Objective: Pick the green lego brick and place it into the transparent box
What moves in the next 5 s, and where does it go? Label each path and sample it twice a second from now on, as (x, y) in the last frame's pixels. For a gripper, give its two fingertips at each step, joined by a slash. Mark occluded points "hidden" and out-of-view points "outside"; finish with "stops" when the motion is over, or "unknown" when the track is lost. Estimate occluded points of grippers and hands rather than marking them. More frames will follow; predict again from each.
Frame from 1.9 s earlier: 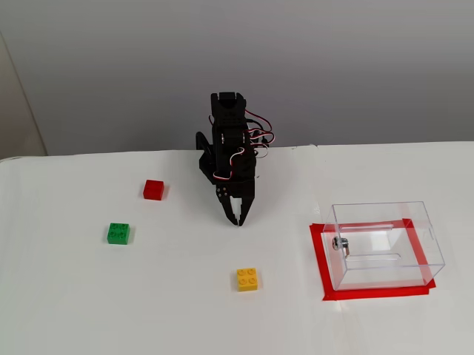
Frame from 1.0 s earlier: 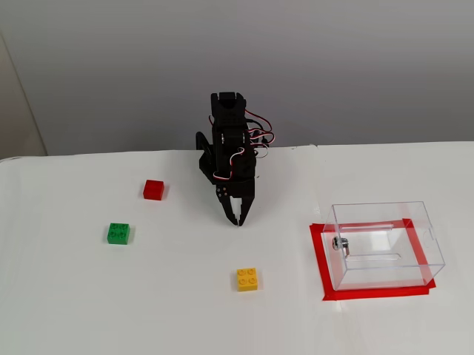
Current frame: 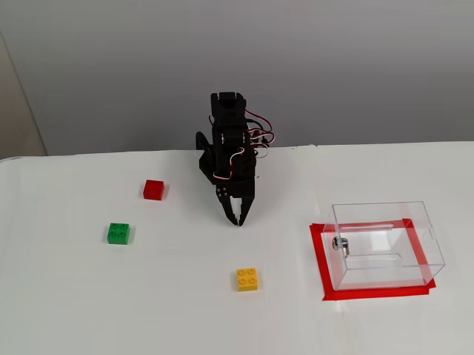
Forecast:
black robot gripper: (236, 225)/(241, 226) (237, 225)/(241, 226) (233, 226)/(237, 228) (208, 218)/(212, 221) (183, 213)/(187, 217) (157, 218)/(160, 222) (133, 218)/(135, 223) (122, 223)/(124, 229) (117, 225)/(120, 233) (116, 226)/(118, 238) (117, 228)/(119, 243)

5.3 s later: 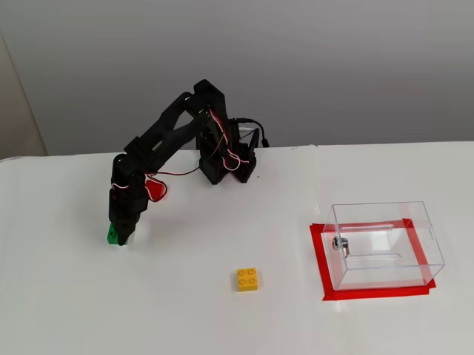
green lego brick: (118, 234) (118, 234) (118, 234) (120, 234) (131, 232) (147, 228) (190, 210) (241, 187) (282, 177) (324, 181) (364, 203)
black robot gripper: (118, 229)/(121, 246) (117, 232)/(118, 251) (114, 231)/(115, 248) (113, 231)/(113, 247) (121, 229)/(124, 244) (133, 226)/(143, 241) (175, 214)/(197, 221) (227, 196)/(256, 193) (273, 188)/(296, 177) (319, 195)/(337, 180) (363, 217)/(378, 201)

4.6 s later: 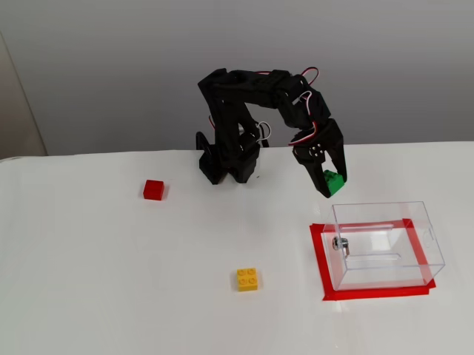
green lego brick: (333, 183) (372, 208) (373, 220) (375, 232) (380, 242) stops
black robot gripper: (328, 197)/(345, 181) (372, 222)/(386, 206) (377, 229)/(391, 212) (382, 235)/(395, 218) (382, 237)/(396, 220) (379, 233)/(396, 214) (377, 188)/(385, 181) (327, 183)/(332, 181) (264, 190)/(270, 190) (255, 213)/(260, 213) (245, 235)/(250, 236)

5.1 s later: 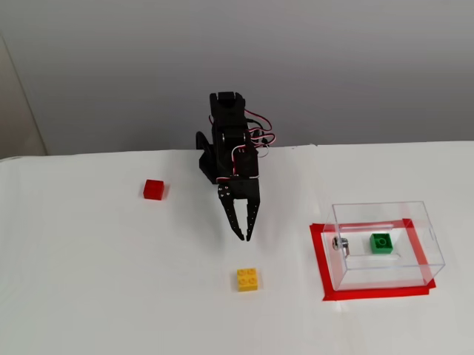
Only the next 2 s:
black robot gripper: (243, 240)/(248, 240) (237, 238)/(242, 239) (236, 233)/(240, 235) (235, 228)/(239, 229) (234, 225)/(238, 226)

